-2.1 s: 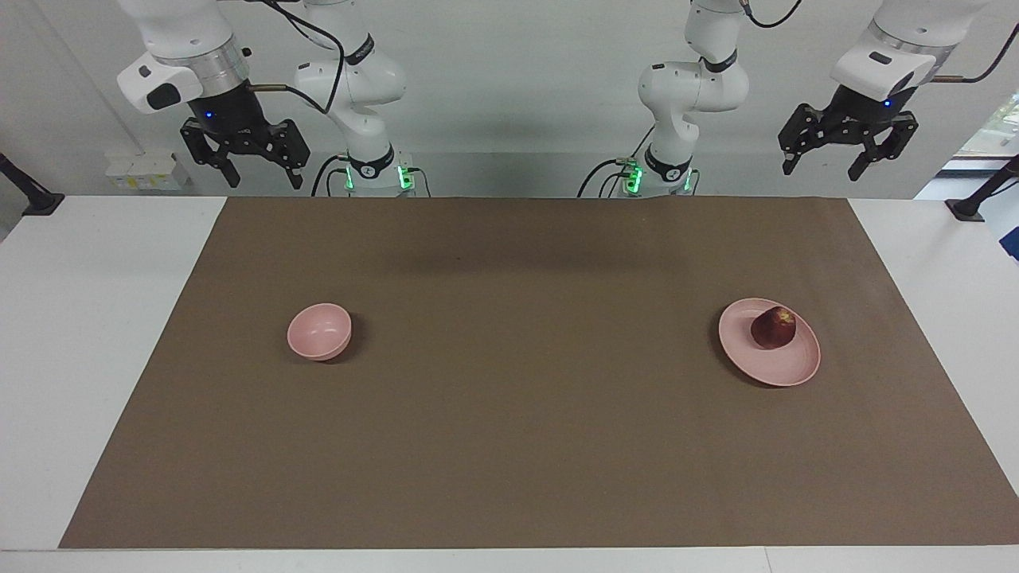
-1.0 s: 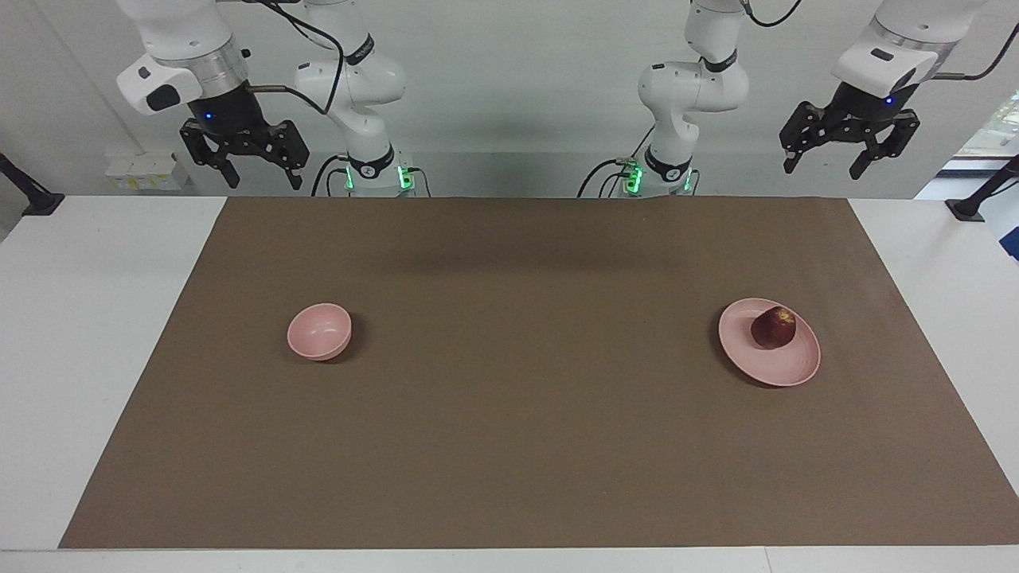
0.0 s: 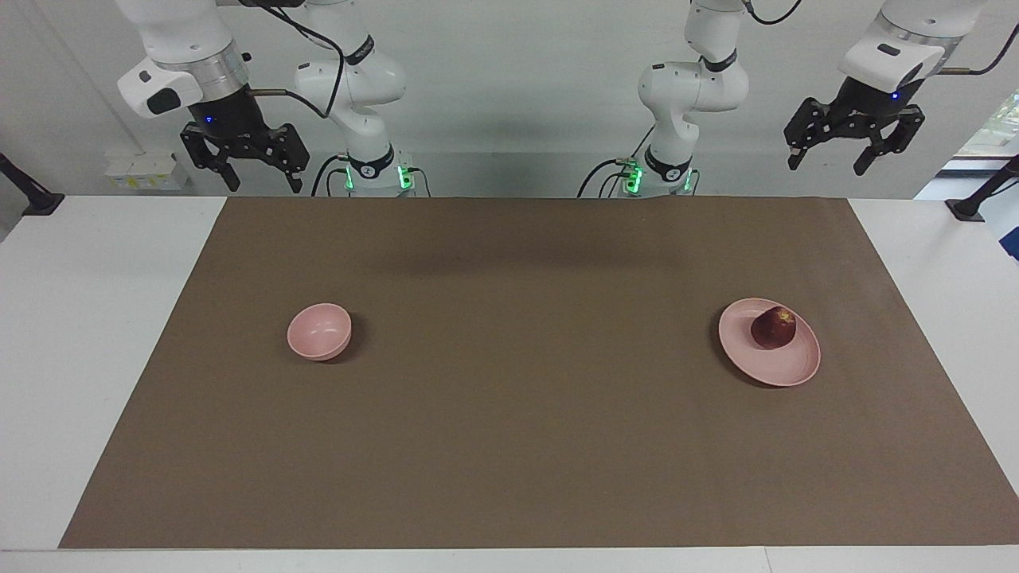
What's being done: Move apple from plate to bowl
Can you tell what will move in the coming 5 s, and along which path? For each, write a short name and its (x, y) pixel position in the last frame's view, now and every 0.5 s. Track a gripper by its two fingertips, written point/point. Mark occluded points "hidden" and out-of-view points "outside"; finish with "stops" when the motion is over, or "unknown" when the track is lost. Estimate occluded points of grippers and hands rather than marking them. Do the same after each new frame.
dark red apple: (774, 328) (774, 328) (774, 328) (774, 328) (774, 328) (774, 328) (774, 328) (789, 324) (740, 313) (650, 307) (575, 284)
robot's left gripper: (795, 165)/(856, 169) (774, 196)/(831, 201) (761, 254)/(808, 257) (763, 308)/(806, 308) (769, 326)/(810, 326) (760, 326)/(798, 326) (765, 324)/(795, 324) (777, 323)/(808, 323) (738, 303)/(767, 307) (646, 296)/(672, 304) (568, 270)/(594, 284)
robot's right gripper: (237, 186)/(295, 188) (260, 192)/(316, 191) (333, 231)/(382, 231) (402, 250)/(446, 252) (441, 253)/(479, 260) (447, 253)/(484, 262) (458, 247)/(491, 261) (465, 244)/(496, 260) (495, 242)/(512, 267) (526, 243)/(535, 274) (541, 255)/(548, 287)

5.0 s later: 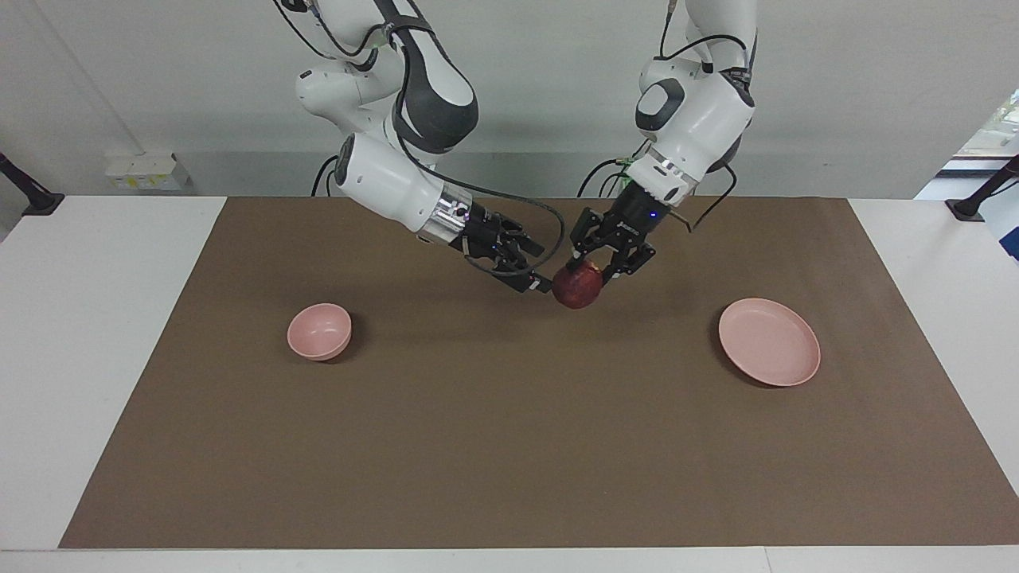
dark red apple: (576, 285) (551, 267) (544, 262) (515, 271) (476, 284) (402, 306) (333, 316) (318, 327) stops
robot's left gripper: (572, 272)/(599, 285) (542, 255)/(568, 271) (537, 251)/(562, 267) (532, 241)/(568, 264) (545, 247)/(585, 268) (596, 264)/(641, 280) (656, 263)/(707, 272) (730, 213)/(787, 221) (754, 200)/(812, 208) (757, 200)/(815, 208) (766, 201)/(825, 208)
robot's right gripper: (541, 254)/(548, 286) (546, 255)/(555, 287) (545, 259)/(553, 285) (523, 259)/(533, 284) (484, 277)/(499, 296) (387, 312)/(415, 321) (308, 319)/(343, 322) (305, 327)/(338, 329) (303, 332)/(336, 334) (297, 332)/(338, 335) (267, 303)/(317, 305)

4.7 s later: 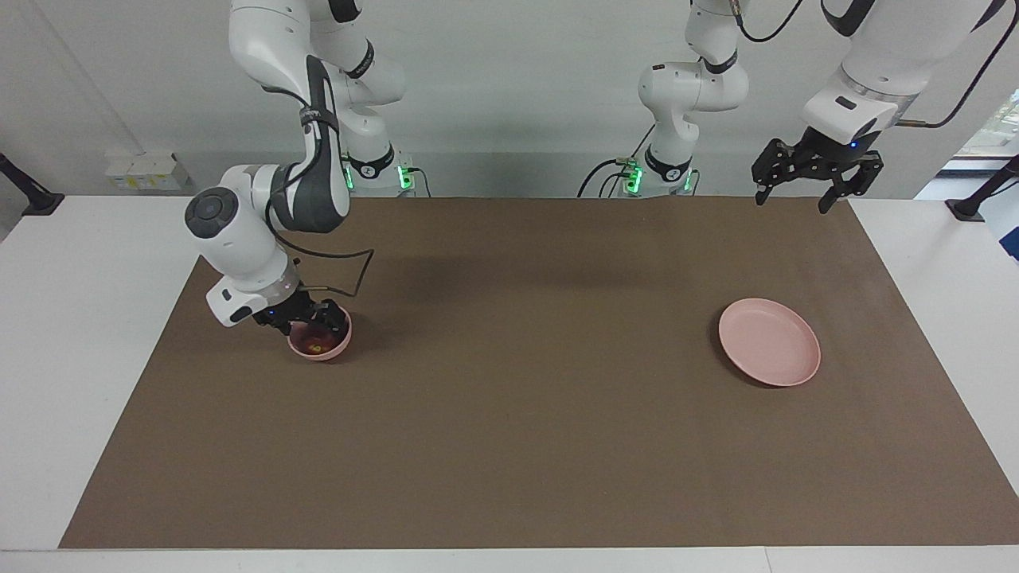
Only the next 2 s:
robot's right gripper: (290, 331)/(334, 333) (243, 259)/(297, 260) (223, 172)/(281, 173) stops

